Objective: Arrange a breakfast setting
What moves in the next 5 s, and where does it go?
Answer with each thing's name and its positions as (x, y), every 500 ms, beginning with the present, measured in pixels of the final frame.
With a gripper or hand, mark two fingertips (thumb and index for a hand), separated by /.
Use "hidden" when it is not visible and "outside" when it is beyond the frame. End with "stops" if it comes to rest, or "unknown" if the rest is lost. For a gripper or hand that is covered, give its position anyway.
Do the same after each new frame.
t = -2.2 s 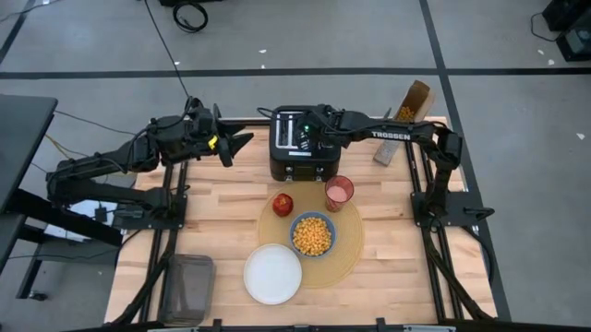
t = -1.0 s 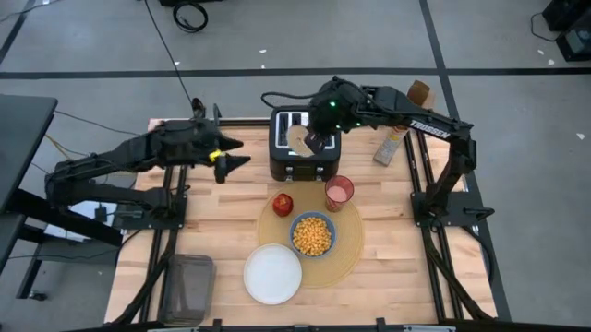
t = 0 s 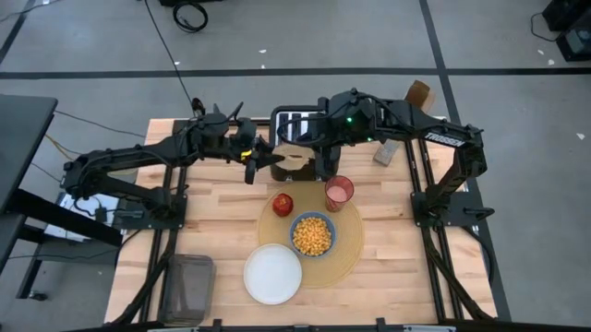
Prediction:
bagel half: (293, 156) (282, 159) (261, 228) (260, 266) (264, 270) (268, 272) stops
robot's left gripper: (285, 155)/(285, 159) (274, 158)/(274, 161) (250, 224)/(249, 227) (252, 260)/(252, 262) (262, 270)/(262, 273) (264, 261)/(264, 269) (263, 223)/(264, 230) (227, 126)/(236, 128) (195, 106)/(206, 102) (197, 99)/(206, 94) (198, 108)/(205, 103)
robot's right gripper: (296, 142)/(296, 141) (300, 140)/(302, 125) (319, 138)/(323, 121) (303, 172)/(307, 155) (297, 170)/(302, 154) (296, 165)/(302, 149) (296, 162)/(301, 144) (292, 142)/(296, 124) (300, 137)/(304, 119) (314, 102)/(319, 85) (318, 96)/(322, 80)

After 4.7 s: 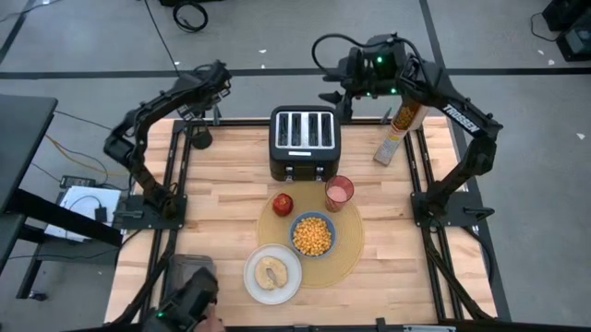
metal spoon: (199, 119) (199, 119) (199, 119) (196, 117) (196, 111) (209, 107) (235, 166) (254, 225) (270, 227) (291, 218) (304, 210)
human hand: (199, 322)/(211, 305) (199, 319)/(211, 304) (199, 318)/(210, 303) (194, 322)/(204, 310) (187, 328)/(196, 320) outside outside outside outside outside outside
robot's left gripper: (199, 106)/(207, 101) (197, 109)/(204, 103) (196, 105)/(198, 103) (192, 101)/(192, 101) (188, 85)/(189, 85) (211, 96)/(211, 96) (210, 171)/(210, 171) (219, 221)/(219, 221) (236, 226)/(236, 226) (263, 225)/(263, 225) (286, 225)/(286, 225)
robot's right gripper: (317, 97)/(322, 81) (318, 97)/(321, 81) (318, 97)/(321, 81) (318, 97)/(321, 81) (313, 102)/(313, 85) (297, 125)/(294, 107) (303, 177)/(288, 158) (297, 224)/(285, 209) (293, 235)/(283, 223) (296, 229)/(287, 221) (302, 222)/(299, 219)

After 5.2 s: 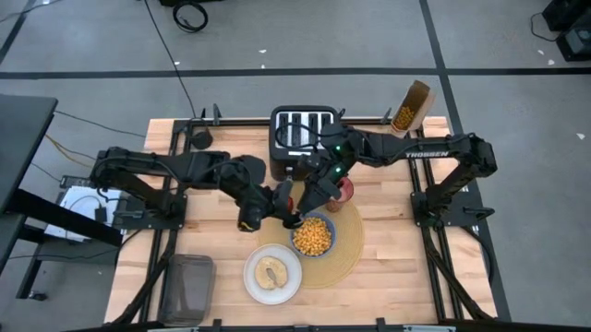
metal spoon: (307, 207) (309, 203) (312, 201) (314, 200) (321, 193) (333, 192) (371, 230) (379, 250) (372, 238) (363, 238) (356, 243)
robot's left gripper: (293, 218)/(293, 218) (296, 213)/(296, 213) (297, 209)/(297, 209) (300, 204)/(298, 205) (279, 174)/(271, 187) (231, 157)/(230, 174) (223, 169)/(223, 181) (244, 164)/(244, 176) (265, 167)/(266, 177) (270, 167)/(271, 177) (270, 167)/(271, 177)
robot's right gripper: (300, 214)/(298, 211) (301, 211)/(299, 208) (301, 208)/(301, 207) (301, 209)/(301, 208) (301, 195)/(301, 195) (311, 173)/(311, 173) (355, 212)/(355, 212) (365, 238)/(365, 238) (361, 222)/(361, 222) (357, 222)/(359, 222) (355, 230)/(360, 230)

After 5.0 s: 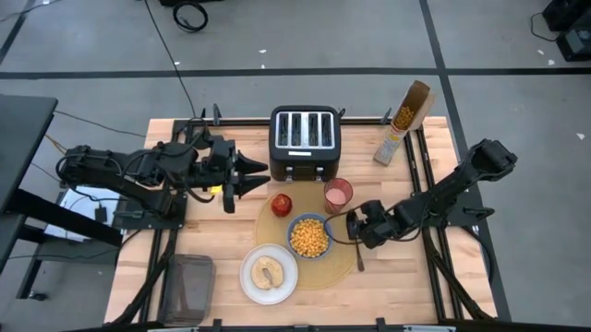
robot's left gripper: (270, 167)/(271, 177) (270, 168)/(271, 178) (270, 168)/(271, 177) (270, 170)/(271, 180) (270, 169)/(271, 179) (270, 168)/(271, 178) (270, 167)/(271, 177) (270, 169)/(270, 179) (278, 181)/(277, 190) (264, 165)/(264, 165) (250, 164)/(250, 165)
robot's right gripper: (355, 230)/(360, 230) (353, 237)/(357, 235) (345, 240)/(349, 238) (357, 262)/(359, 257) (364, 269)/(363, 264) (360, 274)/(359, 268) (355, 278)/(353, 273) (354, 277)/(352, 272) (356, 248)/(355, 246) (354, 185)/(354, 184) (372, 156)/(373, 153)

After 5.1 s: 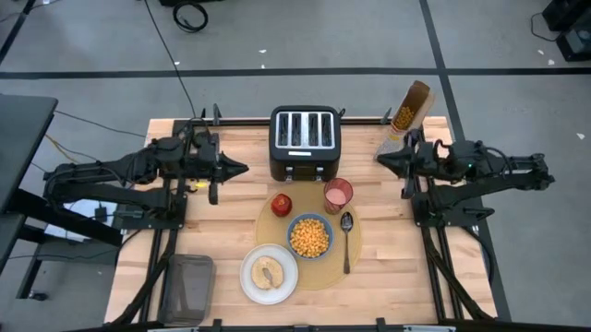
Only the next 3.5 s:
robot's left gripper: (249, 167)/(249, 168) (244, 179)/(244, 180) (233, 188)/(233, 189) (234, 193)/(234, 194) stops
robot's right gripper: (374, 159)/(375, 156) (384, 170)/(384, 167) (368, 188)/(367, 186) stops

